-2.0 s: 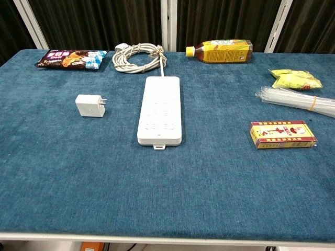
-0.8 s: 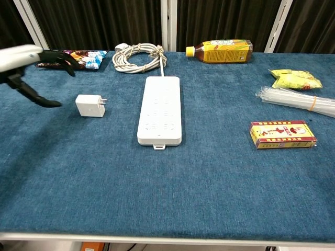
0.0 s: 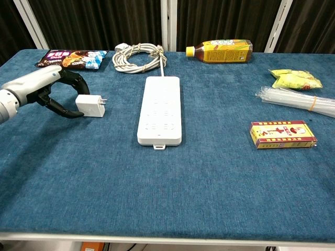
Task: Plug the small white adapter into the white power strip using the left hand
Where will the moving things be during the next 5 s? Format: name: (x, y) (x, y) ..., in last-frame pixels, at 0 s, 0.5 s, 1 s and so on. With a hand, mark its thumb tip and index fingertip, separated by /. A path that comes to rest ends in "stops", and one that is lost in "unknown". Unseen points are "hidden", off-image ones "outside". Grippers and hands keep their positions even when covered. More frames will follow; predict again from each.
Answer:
small white adapter: (91, 106) (95, 105) (74, 90) (64, 102) (65, 105) (67, 106) (66, 107) (66, 107) (66, 108) (74, 99) (114, 72)
left robot hand: (83, 114)/(87, 97) (91, 111)/(91, 97) (68, 96)/(73, 82) (54, 105)/(66, 93) (56, 107)/(70, 96) (59, 106)/(76, 97) (61, 113)/(84, 93) (59, 113)/(67, 95) (64, 114)/(69, 97) (74, 104)/(76, 88) (112, 77)/(118, 61)

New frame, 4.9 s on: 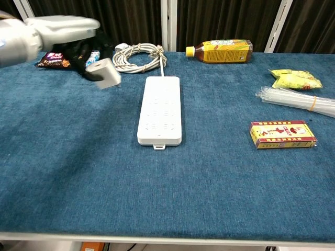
small white adapter: (104, 73) (155, 66) (158, 72) (160, 76) (161, 78) (161, 79) (161, 80) stops
left robot hand: (102, 79)/(107, 62) (153, 71)/(162, 56) (157, 76)/(166, 60) (160, 80)/(168, 64) (161, 82)/(169, 66) (161, 82)/(170, 67) (161, 83)/(170, 68) (161, 84)/(170, 69) (162, 86)/(172, 71) (161, 87)/(173, 73) (160, 83)/(177, 68)

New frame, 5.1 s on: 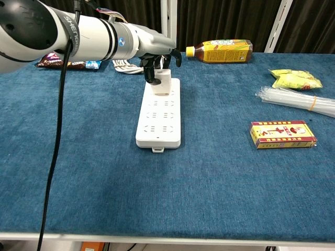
left robot hand: (160, 82)/(178, 66) (161, 71)/(180, 54) (183, 18)/(184, 23) (190, 18)/(183, 25) (197, 34)/(190, 40) (197, 43)/(190, 48) (194, 48)/(187, 52) (198, 49)/(191, 53) (198, 51)/(191, 55) (193, 24)/(185, 30) (126, 12)/(131, 1)

